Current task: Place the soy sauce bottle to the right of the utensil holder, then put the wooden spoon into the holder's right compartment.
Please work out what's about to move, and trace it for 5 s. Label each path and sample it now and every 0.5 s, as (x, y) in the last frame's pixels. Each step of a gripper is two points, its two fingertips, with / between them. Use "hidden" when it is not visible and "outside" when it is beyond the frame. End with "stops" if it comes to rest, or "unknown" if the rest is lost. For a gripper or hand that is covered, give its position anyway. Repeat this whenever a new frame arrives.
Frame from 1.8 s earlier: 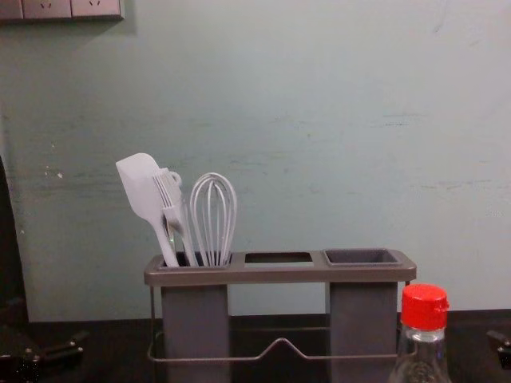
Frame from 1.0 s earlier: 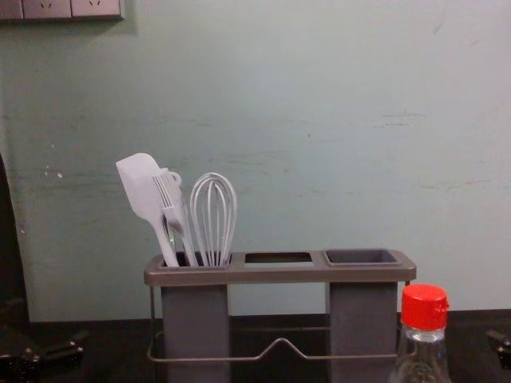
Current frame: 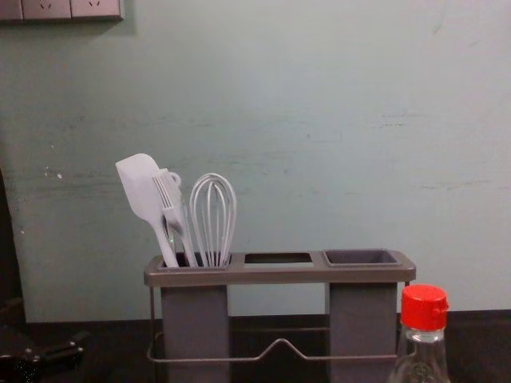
soy sauce bottle with red cap: (422, 339) (422, 339) (422, 339) (422, 339) (422, 339) (434, 332) (470, 320) (482, 318) (457, 316) (446, 318) (446, 320)
right gripper: outside outside (398, 324)/(464, 291) (363, 319)/(431, 285) (371, 316)/(428, 288) (400, 295)/(437, 276) (442, 262)/(477, 246) (458, 255)/(492, 242) (431, 254)/(463, 243) (424, 250)/(462, 240) (421, 232)/(480, 220)

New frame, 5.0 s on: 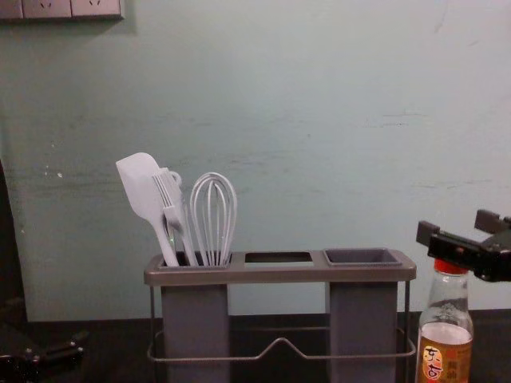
right gripper: (421, 232)/(480, 220) (394, 233)/(462, 212) (388, 291)/(458, 283) (383, 348)/(453, 355) (381, 370)/(451, 381) (382, 371)/(452, 381) outside outside outside outside outside

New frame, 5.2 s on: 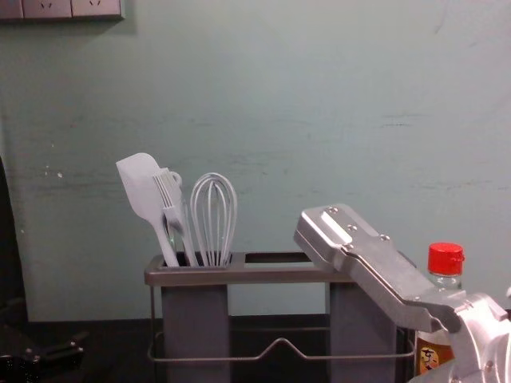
wooden spoon: hidden hidden hidden hidden hidden hidden hidden (345, 353) (431, 282) (453, 254) (461, 243)
right gripper: outside outside outside outside outside outside outside (306, 363)/(369, 342) (368, 278)/(438, 227) (391, 252)/(464, 190) (401, 241)/(475, 175)

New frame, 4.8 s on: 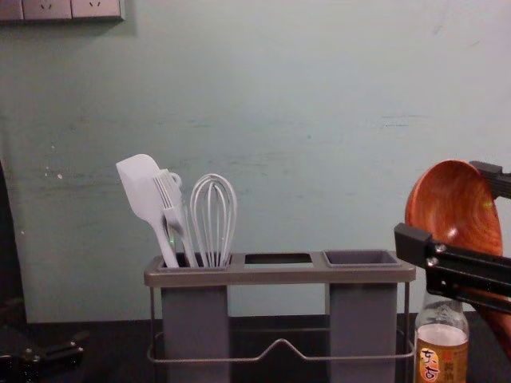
wooden spoon: (461, 243) (461, 243) (450, 212) (422, 177) (393, 131) (366, 95) (350, 99) (345, 118) (348, 149) (352, 179) (354, 201)
right gripper: (401, 242)/(475, 176) (401, 241)/(475, 175) (386, 197)/(456, 135) (353, 136)/(418, 81) (332, 91)/(398, 37) (312, 56)/(379, 4) (301, 64)/(365, 15) (298, 83)/(363, 37) (303, 114)/(368, 70) (310, 146)/(375, 103) (314, 168)/(379, 126)

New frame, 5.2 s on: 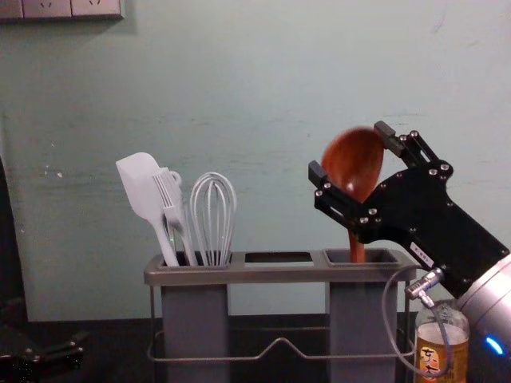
wooden spoon: (354, 206) (391, 239) (396, 237) stops
right gripper: (314, 171)/(380, 128) (318, 157)/(393, 114) (382, 94)/(465, 51) (460, 76)/(509, 36) (474, 74)/(509, 34) outside outside outside (486, 306)/(509, 282) stops

